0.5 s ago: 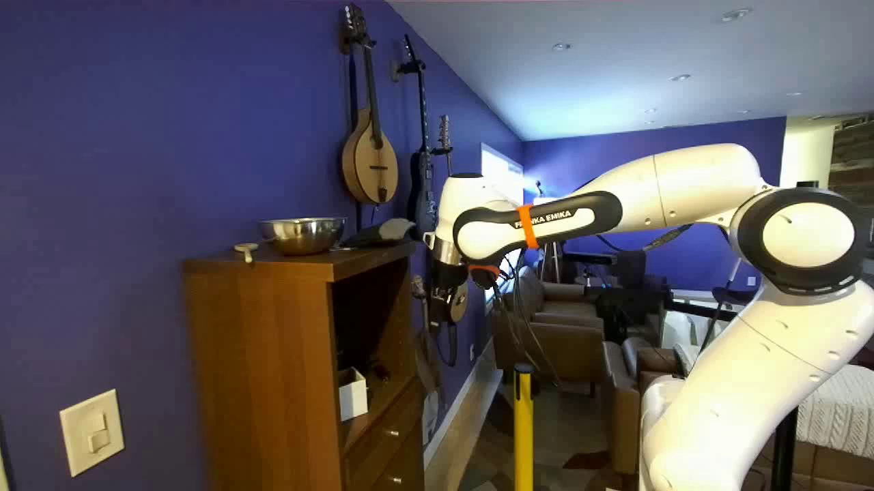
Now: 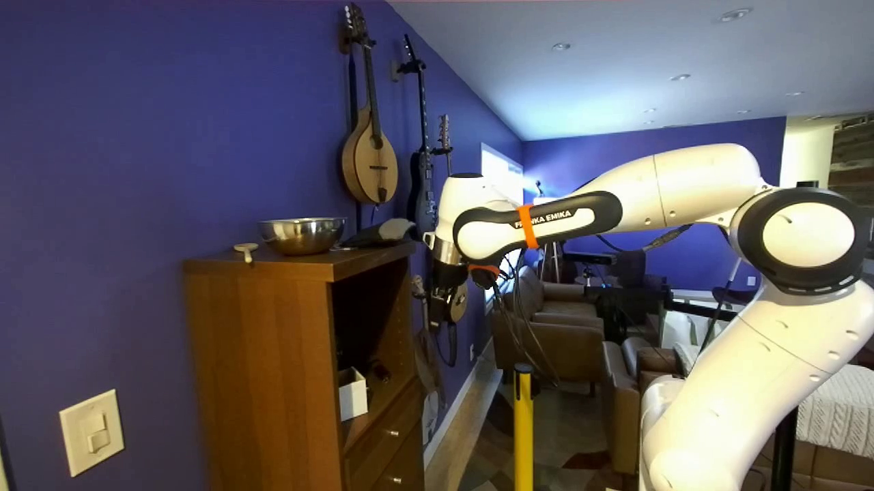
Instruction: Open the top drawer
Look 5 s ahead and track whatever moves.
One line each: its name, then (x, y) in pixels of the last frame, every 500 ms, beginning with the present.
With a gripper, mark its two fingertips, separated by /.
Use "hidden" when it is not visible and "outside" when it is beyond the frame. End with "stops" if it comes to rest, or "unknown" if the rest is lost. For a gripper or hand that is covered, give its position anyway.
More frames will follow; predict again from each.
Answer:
wooden drawer with metal knob: (384, 439) (384, 439) (384, 439) (384, 439) (384, 439) (384, 439) (384, 439) (385, 439) (396, 443) stops
gripper: (446, 311)/(435, 329) (447, 363)/(433, 382) (442, 413)/(427, 433) (433, 418)/(417, 441) (428, 429)/(412, 452) (415, 427)/(403, 443) (404, 431)/(395, 442) (401, 436)/(398, 439) (437, 441)/(432, 449) (458, 410)/(445, 431) (428, 387)/(412, 409)

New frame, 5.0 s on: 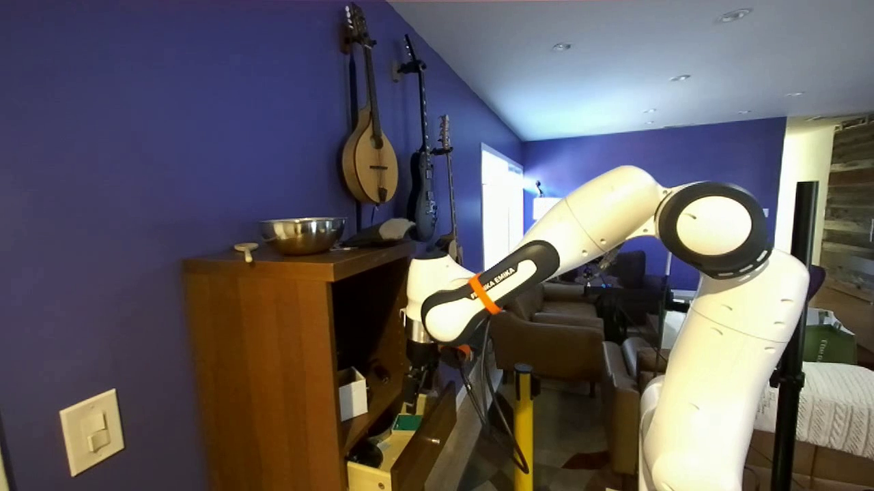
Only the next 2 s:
wooden drawer with metal knob: (402, 445) (409, 446) (417, 447) (424, 447) (425, 447)
gripper: (428, 387)/(412, 409) (424, 410)/(408, 432) (445, 424)/(430, 445) (471, 429)/(457, 450) (463, 407)/(449, 426)

